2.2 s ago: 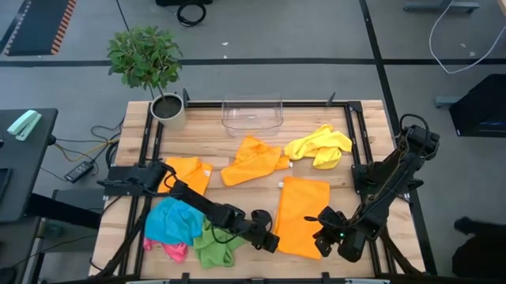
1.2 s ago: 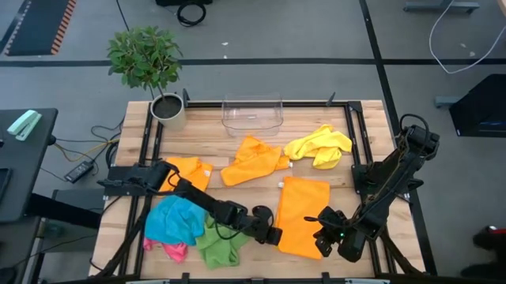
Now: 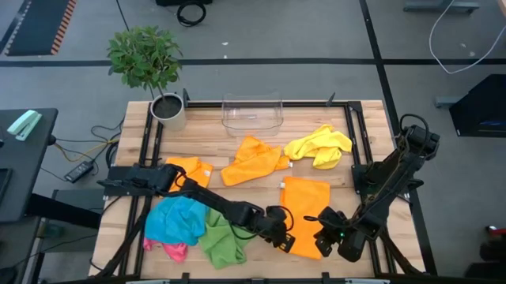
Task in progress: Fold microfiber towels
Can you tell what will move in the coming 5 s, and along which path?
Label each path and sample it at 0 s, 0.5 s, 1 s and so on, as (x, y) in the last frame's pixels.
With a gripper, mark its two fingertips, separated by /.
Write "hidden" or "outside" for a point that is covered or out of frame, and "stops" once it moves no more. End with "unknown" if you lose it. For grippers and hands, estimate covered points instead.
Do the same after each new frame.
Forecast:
robot's left gripper: (284, 241)/(285, 242) (274, 240)/(276, 242) (261, 225)/(266, 230) (277, 246)/(276, 249) (276, 253)/(269, 259) (275, 254)/(269, 259) (273, 249)/(267, 254) (269, 248)/(263, 253) (267, 248)/(262, 253) (266, 250)/(266, 250) (283, 218)/(283, 219)
robot's right gripper: (315, 237)/(315, 237) (315, 238)/(315, 238) (315, 243)/(315, 243) (316, 257)/(316, 256) (315, 274)/(313, 265) (319, 275)/(317, 265) (316, 269)/(314, 260) (315, 267)/(314, 258) (313, 266)/(311, 257) (317, 264)/(317, 264) (323, 220)/(323, 220)

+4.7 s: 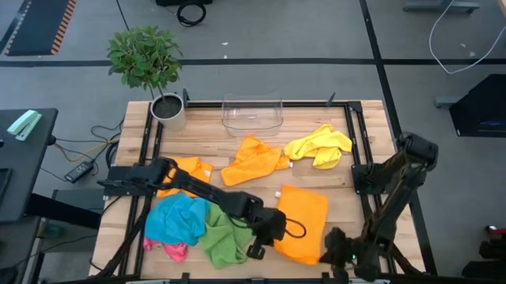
orange microfiber towel: (300, 224) (300, 212) (300, 209) (301, 208) (299, 213) (290, 219) (288, 216) stops
robot's left gripper: (272, 247)/(272, 247) (283, 205)/(283, 205) (287, 197)/(287, 197) (288, 204)/(288, 204) (275, 237)/(275, 238) (272, 214)/(272, 214) (271, 201)/(271, 201) (264, 198)/(267, 203) (272, 200)/(274, 206) (277, 202)/(277, 202) (274, 201)/(274, 201)
robot's right gripper: (318, 258)/(318, 257) (326, 211)/(326, 211) (325, 204)/(325, 204) (321, 214)/(321, 214) (325, 233)/(325, 233) (315, 213)/(315, 213) (314, 203)/(314, 203) (312, 207)/(312, 207) (312, 206)/(315, 204) (304, 212)/(306, 210) (305, 222)/(305, 222)

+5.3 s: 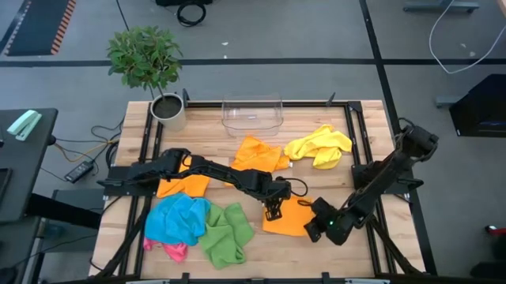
orange microfiber towel: (289, 215) (290, 215) (291, 214) (294, 212) (297, 213) (298, 216) (300, 218) (300, 216) (300, 215) (303, 216) (317, 223)
orange microfiber towel: (255, 162) (255, 162) (255, 162) (255, 162) (255, 162) (255, 162) (255, 162) (255, 162) (255, 162) (254, 165) (249, 179)
robot's left gripper: (275, 200)/(275, 200) (277, 197)/(278, 198) (274, 222)/(274, 223) (270, 234)/(270, 234) (279, 220)/(279, 221) (277, 226)/(277, 227) (285, 211)/(285, 212) (281, 199)/(281, 199) (252, 169)/(254, 173) (242, 167)/(246, 175) (245, 176)/(245, 178)
robot's right gripper: (305, 227)/(305, 227) (312, 229)/(312, 229) (311, 203)/(311, 203) (316, 200)/(316, 200) (312, 208)/(312, 208) (317, 225)/(317, 225) (322, 223)/(322, 223) (317, 214)/(317, 214) (313, 202)/(313, 202) (307, 214)/(307, 214) (332, 226)/(332, 226)

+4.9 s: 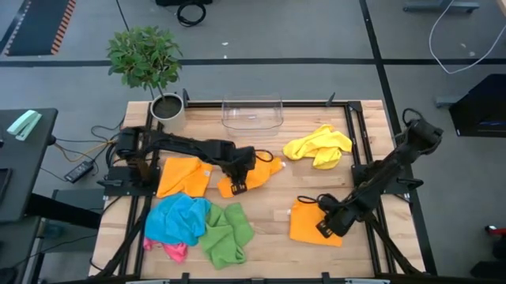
orange microfiber towel: (251, 174) (242, 201) (236, 222) (235, 223) (235, 223) (235, 223) (235, 223) (236, 220) (250, 201) (256, 179) (249, 163)
robot's left gripper: (244, 177)/(244, 178) (234, 214)/(234, 215) (226, 220)/(227, 229) (218, 221)/(219, 231) (216, 221)/(217, 231) (220, 214)/(219, 224) (223, 218)/(222, 226) (223, 218)/(223, 218) (242, 182)/(242, 182) (242, 134)/(243, 135) (225, 151)/(225, 152)
robot's right gripper: (327, 225)/(327, 224) (314, 210)/(314, 210) (269, 197)/(270, 193) (260, 212)/(258, 205) (262, 214)/(261, 210) (264, 216)/(264, 216) (264, 216)/(264, 216) (266, 216)/(266, 216) (281, 179)/(281, 178) (294, 135)/(294, 135) (287, 165)/(287, 165)

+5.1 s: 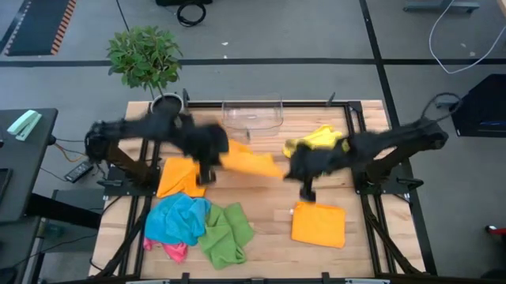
orange microfiber towel: (248, 159) (250, 183) (254, 161) (255, 150) (253, 183) (252, 192) (252, 193) (252, 193) (252, 186) (252, 178) (251, 174)
robot's left gripper: (220, 173)/(220, 174) (225, 219)/(225, 220) (237, 146)/(237, 147) (230, 159)/(230, 160) (232, 219)/(232, 221) (226, 230)/(224, 242) (228, 233)/(224, 243) (227, 238)/(226, 240) (224, 211)/(224, 212) (217, 170)/(217, 170) (216, 156)/(216, 156)
robot's right gripper: (285, 186)/(285, 186) (285, 225)/(285, 225) (287, 149)/(287, 149) (294, 158)/(294, 158) (294, 223)/(294, 222) (293, 221)/(293, 221) (292, 221)/(292, 221) (292, 221)/(292, 221) (294, 213)/(294, 213) (283, 165)/(283, 165) (281, 157)/(281, 156)

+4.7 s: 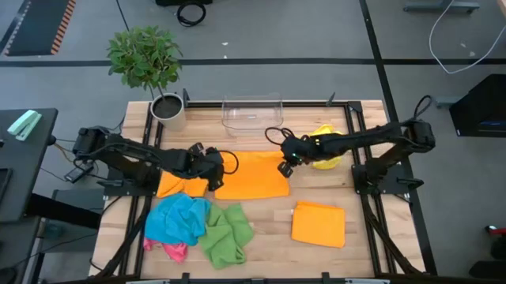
orange microfiber towel: (251, 175) (251, 173) (251, 172) (253, 173) (254, 174) (253, 174) (256, 171) (260, 168) (261, 170) (267, 185) (267, 185)
green microfiber towel: (225, 235) (225, 235) (225, 235) (225, 235) (225, 235) (225, 235) (225, 235) (223, 236) (220, 236) (214, 230) (214, 229)
robot's left gripper: (216, 164)/(216, 164) (214, 149)/(216, 152) (216, 155)/(220, 161) (227, 181)/(227, 182) (249, 191)/(249, 191) (231, 174)/(231, 175) (236, 183)/(236, 183) (241, 205)/(241, 206) (204, 217)/(204, 217) (220, 202)/(220, 203) (239, 212)/(237, 215)
robot's right gripper: (284, 157)/(284, 157) (282, 152)/(282, 151) (278, 155)/(283, 152) (279, 186)/(279, 186) (286, 156)/(286, 155) (281, 175)/(281, 175) (284, 160)/(284, 160) (279, 160)/(279, 160) (263, 200)/(263, 200) (277, 207)/(277, 207) (280, 212)/(281, 212)

